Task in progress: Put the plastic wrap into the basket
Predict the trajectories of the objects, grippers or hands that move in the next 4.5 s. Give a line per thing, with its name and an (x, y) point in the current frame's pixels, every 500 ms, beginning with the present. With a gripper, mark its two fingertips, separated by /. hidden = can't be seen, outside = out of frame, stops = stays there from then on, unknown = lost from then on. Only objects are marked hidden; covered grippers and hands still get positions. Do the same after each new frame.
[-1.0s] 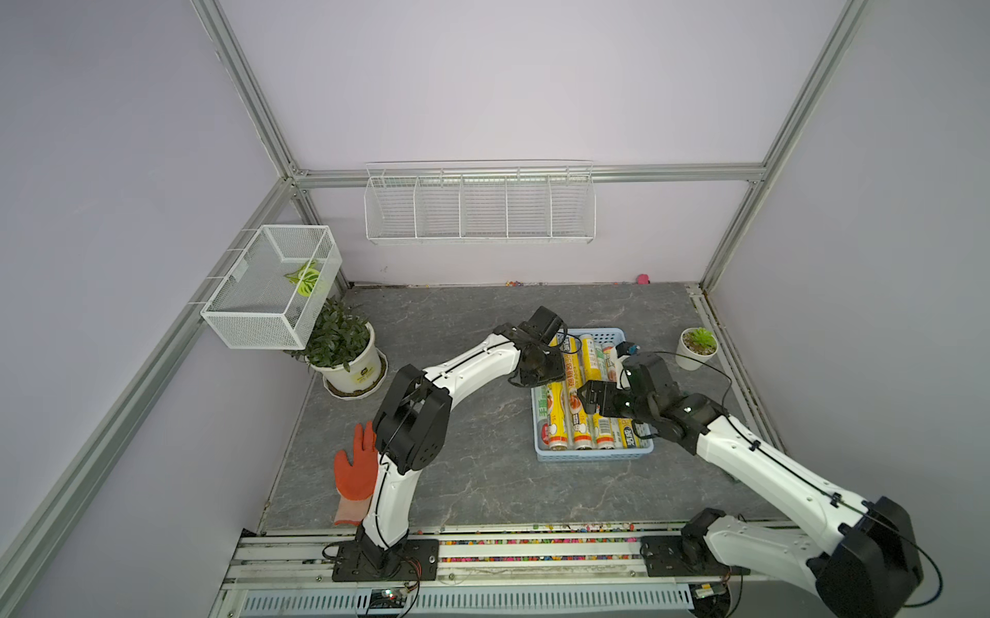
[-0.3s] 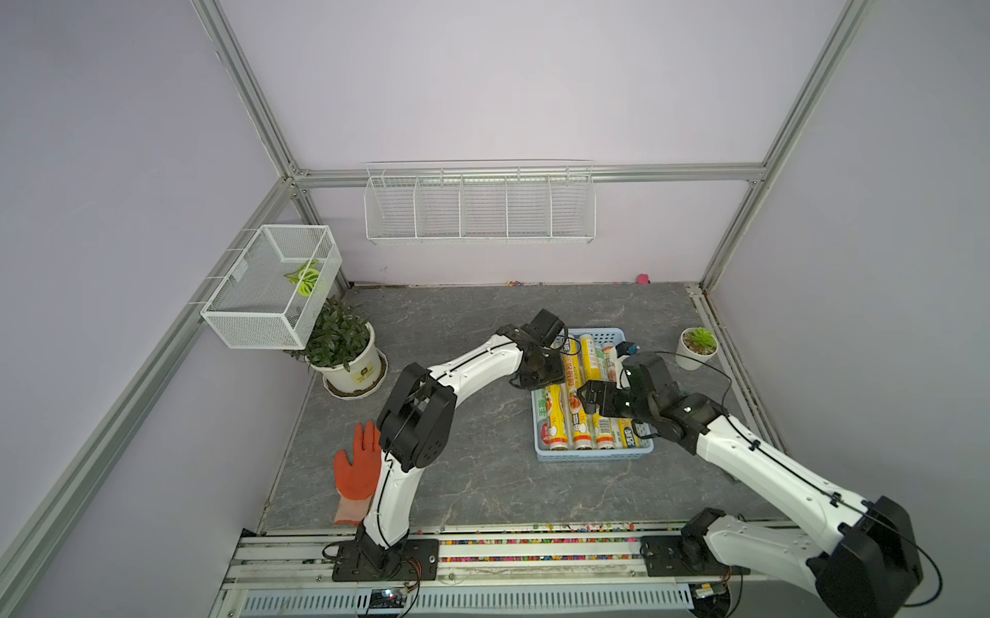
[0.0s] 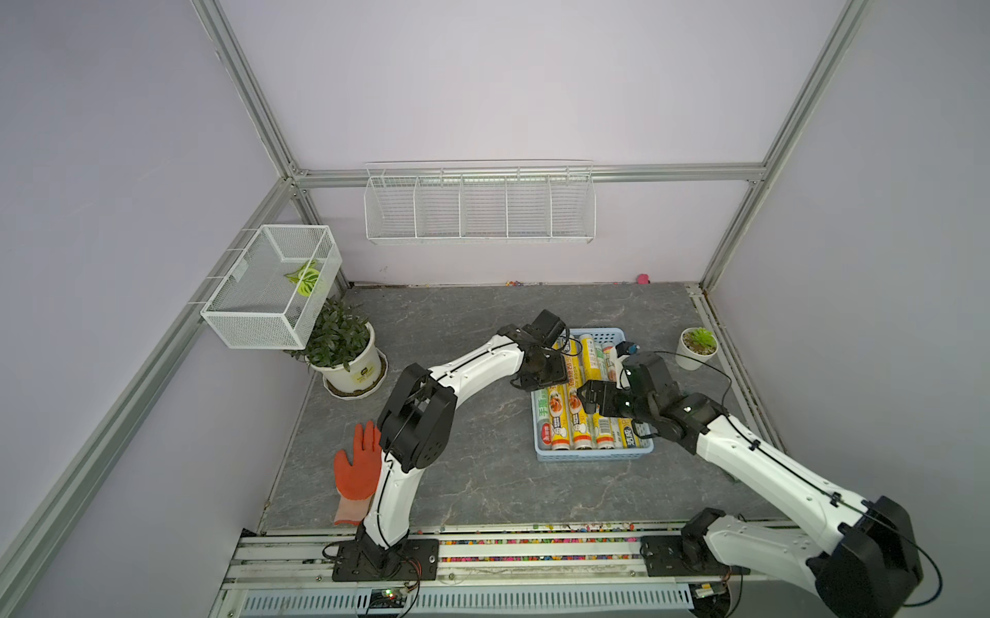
robot's left gripper: (544, 387)/(566, 382) (537, 383)/(560, 377) (514, 372)/(539, 366) (463, 373)/(490, 363) (396, 383)/(432, 360) (364, 379)/(403, 362) (381, 370)/(420, 365) (373, 367)/(411, 360) stops
robot's right gripper: (578, 392)/(613, 395) (585, 385)/(621, 389) (623, 373)/(665, 380) (651, 368)/(696, 378) (660, 371)/(704, 380) (662, 381)/(704, 389) (641, 367)/(680, 370) (639, 360)/(678, 362) stops

